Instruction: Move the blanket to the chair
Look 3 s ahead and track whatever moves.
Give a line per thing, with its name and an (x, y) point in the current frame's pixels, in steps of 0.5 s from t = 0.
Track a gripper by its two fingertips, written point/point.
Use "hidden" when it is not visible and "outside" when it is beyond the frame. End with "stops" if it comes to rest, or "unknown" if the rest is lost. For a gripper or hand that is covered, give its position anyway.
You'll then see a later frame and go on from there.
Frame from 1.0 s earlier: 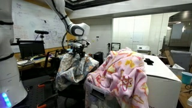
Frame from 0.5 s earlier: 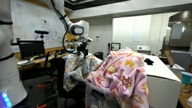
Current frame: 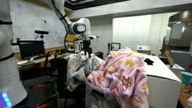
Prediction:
gripper: (90, 57)/(86, 55) (95, 54)/(93, 52) (93, 51)/(93, 51) (90, 45)/(88, 46) (88, 35)/(83, 37) (86, 29)/(81, 30) (84, 24)/(80, 24)

